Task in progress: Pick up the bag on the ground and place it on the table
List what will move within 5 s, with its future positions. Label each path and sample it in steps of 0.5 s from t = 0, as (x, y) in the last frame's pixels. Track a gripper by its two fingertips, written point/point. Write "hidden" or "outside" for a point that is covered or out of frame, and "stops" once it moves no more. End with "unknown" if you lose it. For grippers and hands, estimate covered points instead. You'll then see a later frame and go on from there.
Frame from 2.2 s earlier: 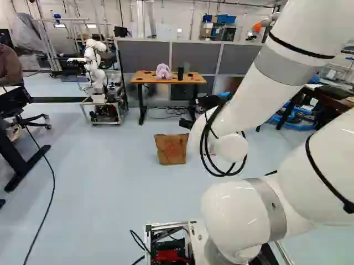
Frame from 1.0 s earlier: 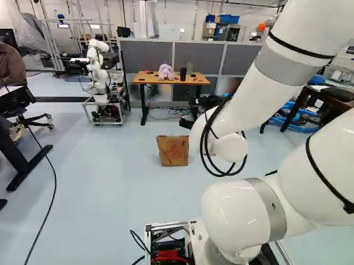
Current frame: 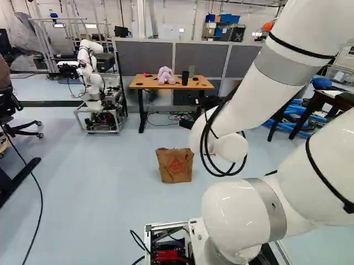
brown paper bag: (175, 165) (177, 174) (178, 185) (179, 192) stops
robot's right gripper: (183, 119)/(207, 118) (183, 119)/(207, 118) (183, 119)/(207, 118) (183, 119)/(207, 118) (182, 118)/(206, 117) (179, 120)/(202, 119) (176, 125)/(198, 124) (174, 133)/(194, 131) (173, 145)/(194, 142) (173, 150)/(193, 147) (173, 154)/(193, 151)

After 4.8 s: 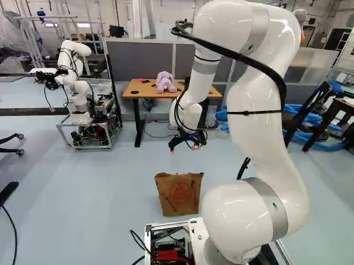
robot's right gripper: (173, 152)/(193, 150) (173, 156)/(192, 153) (174, 162)/(191, 155) (175, 168)/(188, 157) (176, 173)/(186, 159) (178, 177)/(183, 162) (180, 181)/(180, 165) (181, 184)/(178, 168) (181, 187)/(178, 171) (181, 190)/(178, 174) (180, 193)/(178, 177)

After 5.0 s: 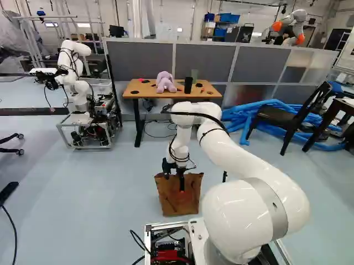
brown paper bag: (179, 194) (179, 193) (179, 191) (179, 189) (179, 186) (180, 183) (180, 180) (181, 176) (181, 173) (181, 169) (181, 166)
robot's right gripper: (180, 193)/(178, 177) (179, 191)/(178, 182) (179, 187)/(179, 186) (179, 185)/(179, 184) (179, 182)/(179, 181) (180, 179)/(179, 178) (180, 176)/(180, 175) (180, 172)/(180, 172) (180, 169)/(180, 168) (181, 165)/(181, 165) (181, 162)/(181, 161)

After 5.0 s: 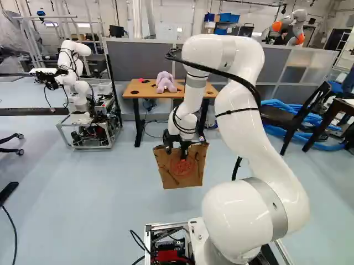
brown paper bag: (181, 166) (182, 162) (182, 158) (182, 155) (183, 151) (183, 145) (182, 136) (183, 133) (185, 133) (187, 133) (189, 132)
robot's right gripper: (181, 162)/(181, 161) (181, 158)/(181, 157) (182, 154)/(182, 153) (182, 150)/(182, 149) (182, 145)/(182, 145) (182, 139)/(182, 139) (182, 131)/(182, 131) (182, 128)/(182, 127) (184, 128)/(184, 128) (186, 129)/(186, 128) (188, 127)/(188, 127)

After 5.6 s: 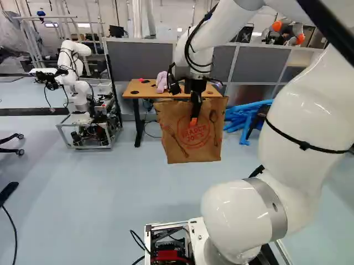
brown paper bag: (192, 130) (195, 126) (198, 122) (200, 114) (199, 103) (199, 92) (199, 84) (200, 79) stops
robot's right gripper: (191, 125)/(191, 124) (194, 121)/(194, 121) (197, 116)/(197, 116) (199, 107)/(198, 107) (198, 97)/(198, 96) (198, 86)/(197, 86) (198, 77)/(198, 77) (198, 73)/(198, 72) stops

